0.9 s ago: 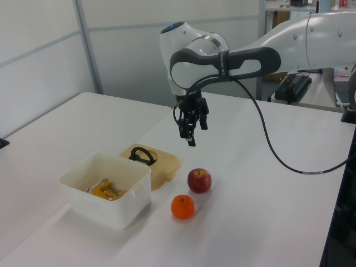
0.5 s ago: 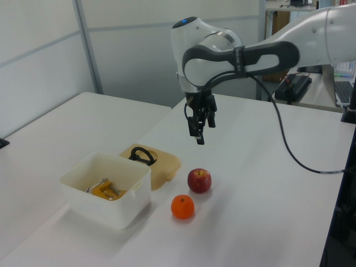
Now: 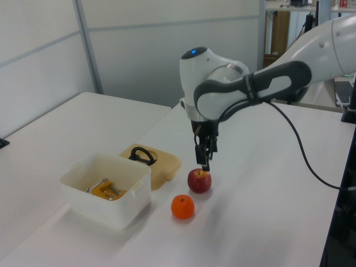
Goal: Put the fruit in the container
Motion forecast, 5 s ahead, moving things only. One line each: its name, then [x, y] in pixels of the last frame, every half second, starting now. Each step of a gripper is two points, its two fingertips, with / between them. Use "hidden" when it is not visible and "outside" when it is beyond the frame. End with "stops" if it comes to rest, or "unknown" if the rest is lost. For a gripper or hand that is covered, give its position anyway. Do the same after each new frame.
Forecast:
red apple: [199, 181] [199, 181] [199, 180] [184, 157] [147, 155] [127, 168] [129, 185] [130, 189] stops
orange: [182, 206] [182, 206] [182, 206] [182, 206] [182, 206] [182, 206] [182, 206] [182, 206] [182, 206] [181, 202] [170, 179]
gripper: [214, 152]/[207, 169] [205, 167]/[199, 185] [206, 171]/[201, 188] [194, 151]/[187, 166] [158, 138]/[146, 150] [136, 159]/[122, 173] [165, 149]/[152, 167] [196, 170]/[189, 190] [194, 189]/[188, 209] [190, 196]/[185, 214] [181, 174]/[176, 190]

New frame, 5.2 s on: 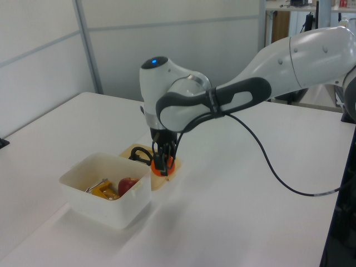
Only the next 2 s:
orange: [163, 165] [136, 158] [136, 175] stops
gripper: [172, 160]/[165, 174] [147, 154]/[136, 168] [148, 149]/[135, 166] [188, 138]/[179, 155] [204, 131]/[195, 146]

